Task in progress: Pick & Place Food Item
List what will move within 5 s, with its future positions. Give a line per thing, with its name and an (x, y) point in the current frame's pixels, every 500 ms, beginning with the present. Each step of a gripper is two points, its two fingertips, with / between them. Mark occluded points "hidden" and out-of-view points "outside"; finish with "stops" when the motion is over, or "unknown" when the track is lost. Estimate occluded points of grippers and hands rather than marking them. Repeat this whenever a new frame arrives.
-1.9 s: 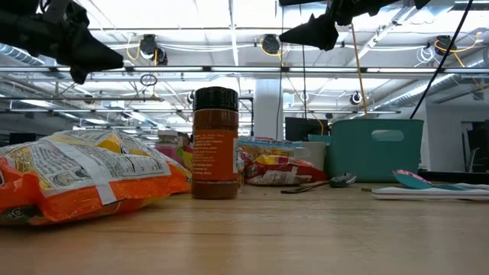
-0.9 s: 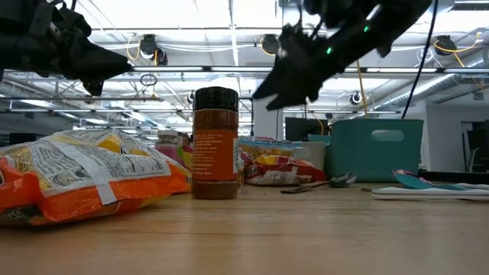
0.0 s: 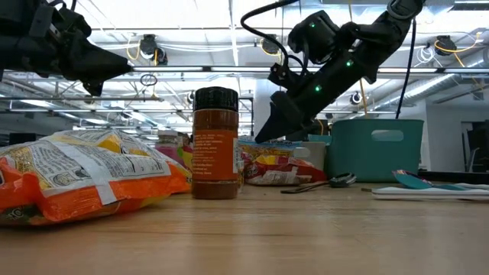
yellow and blue snack bag: (269, 158) (268, 158) (273, 121) (296, 74) (308, 88) (331, 116) (345, 134) hidden hidden hidden hidden
robot's right gripper: (263, 133)/(272, 131) (268, 134)/(270, 133) (269, 89)/(269, 89) (303, 41)/(303, 41) (305, 55)/(305, 55) (333, 84)/(333, 84) (351, 111)/(351, 111) (368, 122)/(368, 122) (366, 120)/(367, 120) (329, 94)/(335, 99) (297, 20)/(297, 37)

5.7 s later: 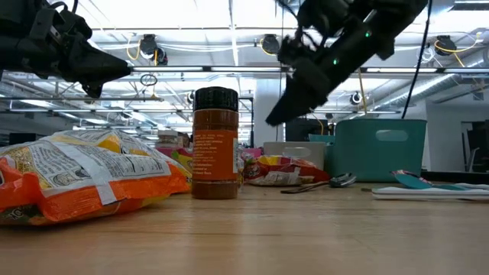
red snack bag: (283, 171) (285, 172) (284, 170) (283, 167) (300, 143) (316, 119) (332, 95) hidden hidden hidden hidden
robot's right gripper: (271, 111)/(276, 114) (278, 150)/(279, 150) (279, 153)/(280, 153) (277, 145)/(278, 145) (276, 91)/(276, 91) (298, 50)/(298, 50) (326, 75)/(326, 75) (346, 102)/(346, 102) (353, 124)/(353, 124) (361, 129)/(362, 128) (351, 122)/(357, 120)

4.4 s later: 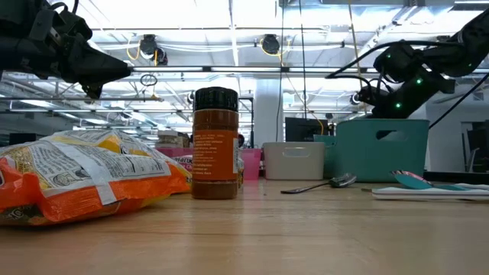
orange spice bottle with black cap: (215, 144) (215, 144) (215, 144) (215, 144) (215, 144) (215, 144) (215, 144) (215, 144) (215, 144) (216, 131) (220, 73)
robot's left gripper: (131, 73)/(128, 68) (131, 73)/(128, 68) (131, 73)/(128, 68) (131, 73)/(128, 67) (132, 69)/(129, 62) (144, 51)/(127, 19) (195, 29)/outside (225, 82)/(198, 52) (228, 107)/(210, 89) (233, 120)/(220, 111) (233, 42)/(225, 22)
robot's right gripper: (361, 129)/(361, 129) (355, 125)/(359, 123) (330, 100)/(338, 100) (305, 51)/(309, 61) (309, 16)/(307, 36) (306, 29)/(301, 48) (304, 25)/(300, 45) stops

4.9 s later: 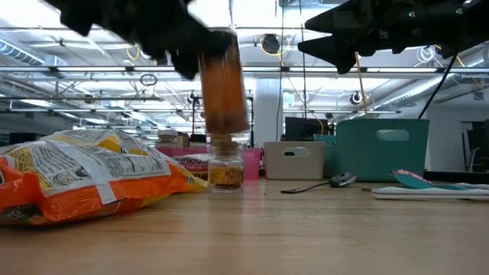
orange spice bottle with black cap: (222, 82) (212, 37) (219, 91) (221, 134) (216, 150) (212, 153) stops
robot's left gripper: (236, 64)/(226, 45) (213, 27)/(216, 16) (222, 84)/(229, 76) (221, 127)/(230, 123) (214, 144)/(225, 142) (208, 145)/(218, 144) (209, 144)/(221, 145) (207, 131)/(221, 131) (223, 85)/(228, 70) (224, 65)/(214, 44) (227, 110)/(213, 97)
robot's right gripper: (304, 26)/(300, 44) (304, 26)/(300, 44) (301, 31)/(299, 49) stops

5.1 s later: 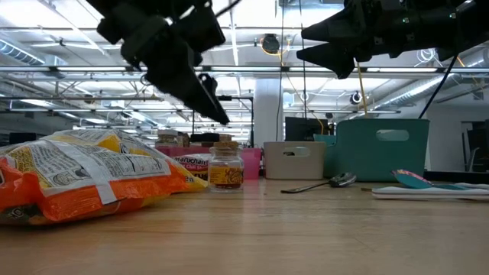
small glass jar with cork: (225, 167) (225, 167) (225, 167) (229, 138) (232, 110) (234, 88) (238, 120) (241, 143) (242, 139) (244, 132) (244, 138)
robot's left gripper: (226, 123)/(212, 112) (230, 150)/(217, 144) (238, 159)/(225, 155) (236, 156)/(229, 153) (241, 87)/(242, 79) (234, 83)/(239, 78) (236, 124)/(243, 120) (238, 143)/(246, 141) (238, 139)/(246, 137) (244, 122)/(252, 120) (241, 131)/(250, 129)

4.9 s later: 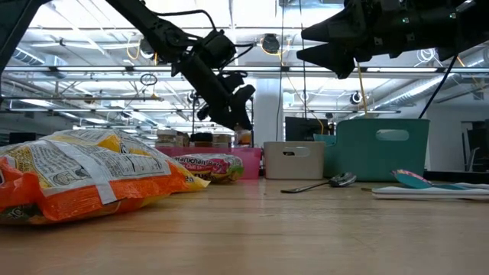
small glass jar with cork: (244, 135) (248, 148) (245, 154) (250, 147) (248, 152) (248, 157) (248, 160) stops
robot's left gripper: (241, 130)/(250, 127) (245, 143)/(254, 140) (242, 146)/(252, 145) (248, 136)/(259, 135) (245, 145)/(256, 144) (242, 146)/(257, 145) (237, 117)/(251, 115) (225, 86)/(230, 72) (192, 137)/(197, 135) (196, 158)/(202, 158) (196, 159)/(199, 159)

